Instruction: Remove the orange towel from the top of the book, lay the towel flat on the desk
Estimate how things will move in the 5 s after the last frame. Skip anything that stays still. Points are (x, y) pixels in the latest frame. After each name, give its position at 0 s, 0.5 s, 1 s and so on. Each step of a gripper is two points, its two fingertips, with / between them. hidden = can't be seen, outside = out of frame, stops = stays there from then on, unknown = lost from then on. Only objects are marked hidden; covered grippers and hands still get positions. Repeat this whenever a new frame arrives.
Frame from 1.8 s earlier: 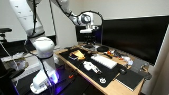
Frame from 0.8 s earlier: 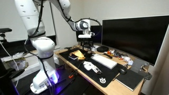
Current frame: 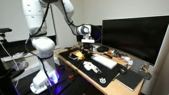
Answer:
gripper: (90, 54)/(83, 54) (88, 56)/(81, 56) (88, 56)/(81, 55) (84, 55)/(77, 55) (84, 54)/(78, 54) (85, 55)/(78, 54) (85, 57)/(79, 55) (83, 58)/(80, 58) (82, 58)/(81, 58) (81, 56)/(81, 56) (77, 49)/(77, 49)

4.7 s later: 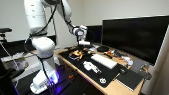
orange towel: (77, 54) (76, 51) (73, 49) (71, 49) (68, 50) (67, 50) (67, 48) (69, 48) (71, 48) (72, 48) (72, 49)
gripper: (79, 53)/(79, 53) (76, 46)/(76, 46) (73, 42)/(73, 42) (71, 40)/(71, 40) (68, 39)/(68, 39) (66, 41)/(66, 41) (68, 39)/(68, 39) (72, 39)/(72, 39) (72, 40)/(72, 40) (71, 41)/(71, 41) (74, 42)/(73, 42)

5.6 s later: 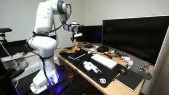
gripper: (76, 42)/(73, 43) (77, 43)/(72, 43) (75, 44)/(71, 45) (74, 46)/(70, 47) (74, 47)/(69, 47) (75, 47)/(70, 48) (74, 48)/(69, 49) (74, 47)/(69, 47) (76, 47)/(71, 47) (76, 48)/(72, 48) (75, 48)/(73, 48)

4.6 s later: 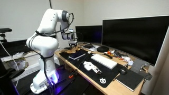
orange towel: (73, 50) (73, 50) (73, 50) (73, 50) (73, 50) (74, 50) (75, 50) (76, 50) (77, 50) (78, 50) (78, 51)
gripper: (76, 48)/(72, 48) (74, 48)/(73, 48) (73, 48)/(73, 48) (74, 47)/(74, 47) (76, 46)/(76, 46) (79, 46)/(79, 46) (80, 46)/(80, 46) (81, 45)/(81, 45) (83, 45)/(83, 45) (83, 47)/(83, 47) (84, 50)/(84, 50)

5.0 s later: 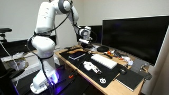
gripper: (84, 50)/(84, 50) (84, 50)/(83, 50) (84, 48)/(80, 46) (80, 47)/(74, 45) (77, 45)/(72, 43) (79, 45)/(74, 44) (81, 48)/(77, 46) (82, 49)/(78, 47) (81, 50)/(78, 49) (80, 50)/(79, 50) (78, 49)/(78, 49)

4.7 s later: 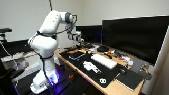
gripper: (79, 50)/(79, 50) (77, 48)/(77, 48) (77, 48)/(77, 48) (77, 46)/(77, 46) (77, 46)/(77, 46) (77, 45)/(77, 45) (78, 46)/(77, 46) (78, 47)/(75, 46) (76, 45)/(71, 45) (74, 48)/(69, 47) (75, 50)/(70, 49)

